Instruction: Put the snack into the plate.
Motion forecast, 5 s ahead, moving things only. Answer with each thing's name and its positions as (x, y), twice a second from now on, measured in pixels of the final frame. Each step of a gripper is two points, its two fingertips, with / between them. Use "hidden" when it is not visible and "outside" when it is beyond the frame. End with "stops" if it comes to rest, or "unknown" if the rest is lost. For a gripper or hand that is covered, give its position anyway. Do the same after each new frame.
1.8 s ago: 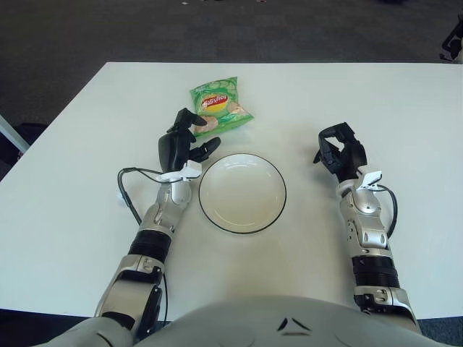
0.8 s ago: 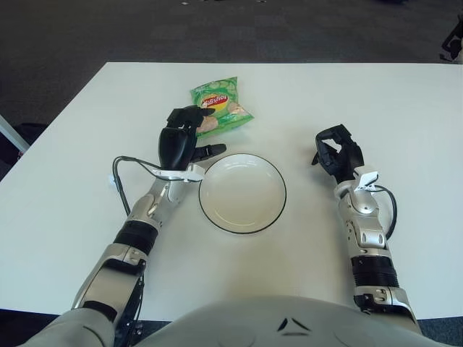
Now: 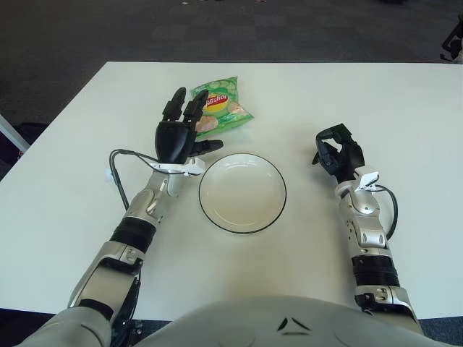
left gripper: (222, 144)/(206, 90) (213, 129)/(204, 74) (215, 134)/(211, 82) (221, 140)/(222, 89) (223, 145)/(227, 97) (228, 145)/(231, 96) (229, 145)/(234, 97) (230, 141)/(233, 96) (228, 138)/(230, 93) (228, 136)/(226, 94) (227, 135)/(223, 96)
right gripper: (318, 140)/(317, 137) (318, 140)/(316, 137) (317, 140)/(315, 138) (316, 141)/(315, 138) (315, 141)/(314, 139) (315, 141)/(314, 138) (314, 141)/(313, 139) (313, 142)/(312, 139) (310, 143)/(309, 141) (307, 147)/(307, 143) (304, 149)/(305, 146)

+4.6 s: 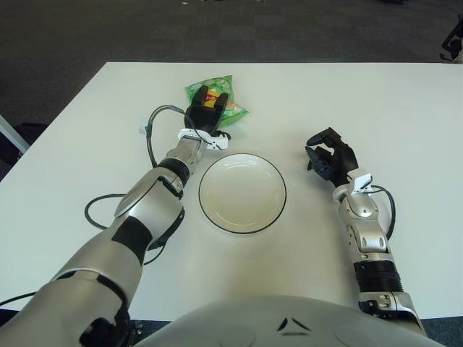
green chip bag: (214, 103) (213, 102) (208, 101) (207, 100) (208, 101) (210, 102) (220, 108) (224, 113) (220, 118) (211, 125) (211, 125)
left gripper: (229, 136)/(225, 94) (227, 134)/(222, 96) (224, 133)/(218, 99) (222, 131)/(215, 98) (221, 130)/(216, 98) (219, 130)/(216, 98) (222, 137)/(223, 104) (224, 138)/(226, 108) (218, 137)/(222, 110) (212, 137)/(215, 111) (215, 145)/(216, 121)
right gripper: (306, 147)/(307, 144) (304, 150)/(305, 146) (302, 152)/(303, 148) (302, 153)/(302, 150) (300, 155)/(301, 151) (298, 157)/(300, 152) (296, 158)/(298, 153) stops

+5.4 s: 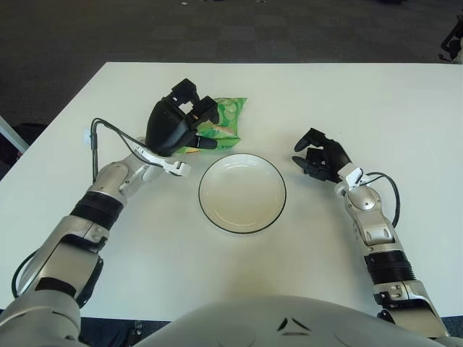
green chip bag: (211, 125) (211, 125) (211, 125) (213, 122) (215, 118) (217, 115) (219, 111) (217, 110) (216, 111) (224, 108) (237, 102)
left gripper: (216, 145)/(216, 121) (209, 156)/(218, 116) (204, 161)/(216, 113) (209, 155)/(217, 106) (215, 149)/(218, 99) (220, 144)/(219, 96) (224, 139)/(220, 100) (222, 138)/(218, 103) (216, 137)/(215, 105) (212, 134)/(217, 104) (208, 131)/(222, 100)

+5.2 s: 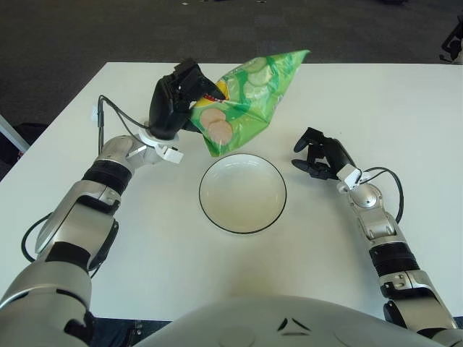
green chip bag: (242, 100) (255, 138) (260, 171) (254, 170) (248, 169) (243, 170) (244, 179) (245, 185) stops
left gripper: (207, 129)/(224, 98) (215, 148)/(234, 128) (216, 173)/(237, 158) (198, 179)/(232, 156) (181, 185)/(227, 153) (166, 188)/(223, 147) (163, 180)/(223, 129) (161, 161)/(219, 104) (161, 134)/(206, 84) (163, 118)/(192, 85) (165, 101)/(177, 86)
right gripper: (292, 161)/(295, 152) (292, 161)/(295, 151) (292, 160)/(295, 150) (294, 160)/(297, 150) (295, 159)/(299, 149) (296, 159)/(300, 149) (296, 158)/(300, 148) (296, 157)/(301, 148) stops

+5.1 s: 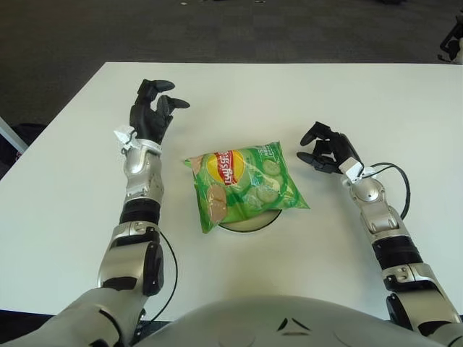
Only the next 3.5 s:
left gripper: (166, 98)/(174, 86) (171, 118)/(176, 117) (179, 133)/(183, 131) (181, 136)/(184, 135) (185, 138)/(188, 137) (188, 140)/(191, 139) (190, 142)/(194, 141) (192, 143)/(196, 142)
right gripper: (297, 154)/(302, 145) (299, 154)/(303, 144) (300, 152)/(306, 142) (308, 145)/(313, 139) (326, 137)/(326, 134) stops

